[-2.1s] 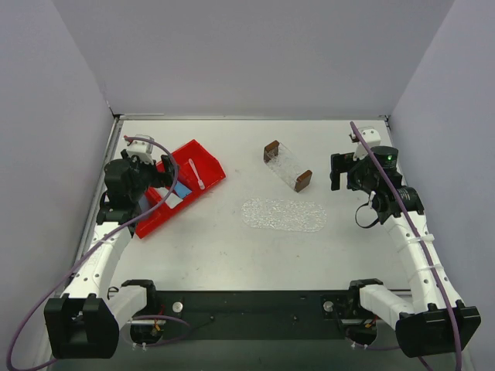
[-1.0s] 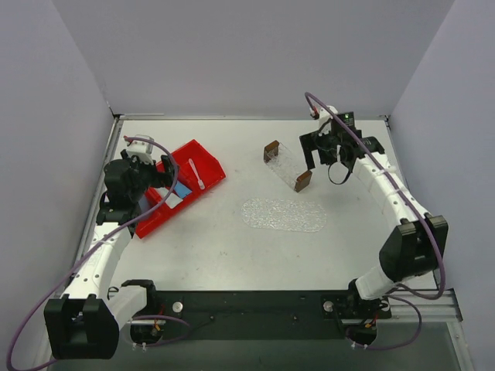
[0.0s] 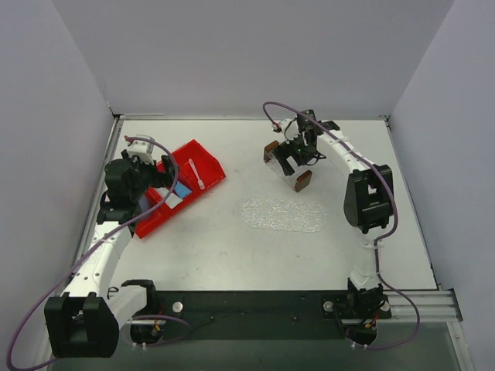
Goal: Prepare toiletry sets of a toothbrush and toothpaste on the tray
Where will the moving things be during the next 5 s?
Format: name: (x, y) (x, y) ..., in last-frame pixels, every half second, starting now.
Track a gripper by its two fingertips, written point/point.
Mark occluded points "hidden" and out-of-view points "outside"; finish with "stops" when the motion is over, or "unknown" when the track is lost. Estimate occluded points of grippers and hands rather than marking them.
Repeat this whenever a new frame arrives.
clear holder with brown wooden ends: (287, 166) (287, 166) (288, 166) (292, 169) (298, 178) (299, 200) (296, 210) stops
robot's right gripper: (285, 175)/(304, 160) (282, 176)/(299, 161) (284, 177)/(297, 164) (289, 179)/(300, 165) (296, 188)/(306, 173) (301, 214)/(305, 195) (301, 221)/(300, 201) stops

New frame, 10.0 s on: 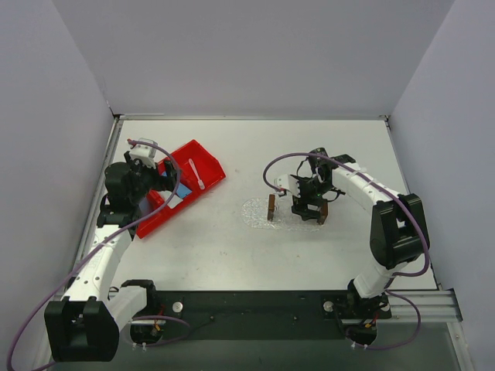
blue plastic cup: (138, 206) (138, 206) (138, 206) (138, 206) (138, 206) (138, 206) (138, 206) (138, 206) (138, 206) (138, 206) (147, 195)
robot's left gripper: (156, 164)/(180, 169) (156, 164)/(180, 169) (156, 164)/(180, 169) (156, 163)/(180, 169) (147, 159)/(173, 167) (126, 174)/(153, 184) (111, 190)/(138, 195) (115, 190)/(140, 194) (118, 193)/(142, 196) (123, 193)/(141, 196) (122, 192)/(141, 195)
robot's right gripper: (303, 219)/(301, 198) (303, 219)/(300, 199) (304, 221)/(301, 198) (304, 219)/(301, 193) (300, 207)/(305, 179) (304, 205)/(321, 178) (306, 209)/(325, 184) (305, 213)/(324, 189) (304, 215)/(322, 191) stops

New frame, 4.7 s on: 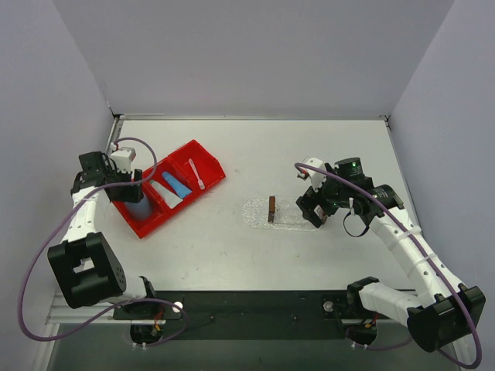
blue plastic cup: (138, 206) (152, 190) (166, 175) (181, 160) (194, 158) (206, 157) (219, 156) (221, 157) (224, 161) (232, 165) (244, 169)
robot's left gripper: (123, 193)/(142, 196) (119, 185)/(138, 189) (119, 161)/(141, 166) (156, 150)/(173, 157) (187, 148)/(200, 156) (198, 147)/(207, 154) (201, 149)/(209, 155) (204, 154)/(211, 163) (206, 160)/(213, 169) (202, 159)/(212, 168) (196, 157)/(210, 166)
robot's right gripper: (303, 216)/(321, 192) (303, 217)/(320, 192) (294, 201)/(314, 179) (279, 194)/(294, 174) (263, 183)/(271, 168) (243, 180)/(247, 168) (234, 172)/(236, 164) (233, 165)/(234, 162) (236, 170)/(236, 167) (243, 176)/(243, 174) (250, 175)/(251, 173)

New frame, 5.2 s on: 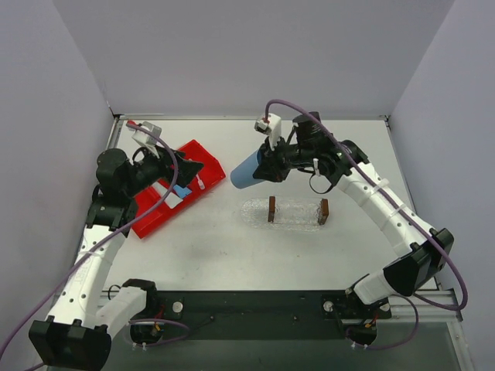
blue plastic cup: (249, 171) (250, 187) (251, 193) (252, 198) (253, 200) (254, 202) stops
robot's left gripper: (184, 153)/(202, 163) (157, 167)/(179, 174) (151, 176)/(173, 183) (144, 177)/(167, 182) (138, 178)/(161, 182) stops
robot's right gripper: (253, 176)/(254, 174) (248, 195)/(249, 193) (248, 202)/(249, 200) (248, 206)/(249, 204) (248, 208)/(249, 206) (249, 212)/(250, 210) stops

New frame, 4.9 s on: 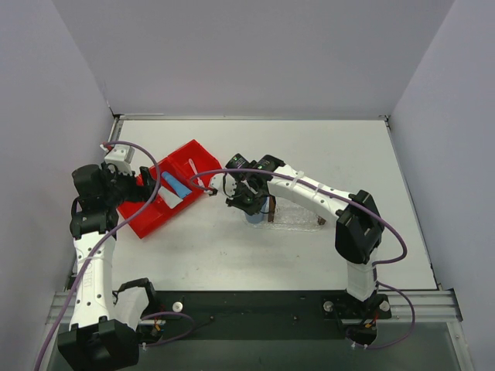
robot's right gripper: (250, 215)/(251, 213) (250, 214)/(250, 212) (250, 215)/(251, 211) (250, 215)/(251, 210) (251, 214)/(252, 209) (251, 214)/(253, 207) (251, 214)/(254, 205) (250, 210)/(253, 201) (250, 207)/(253, 197) (250, 201)/(253, 191) (264, 185)/(269, 174)

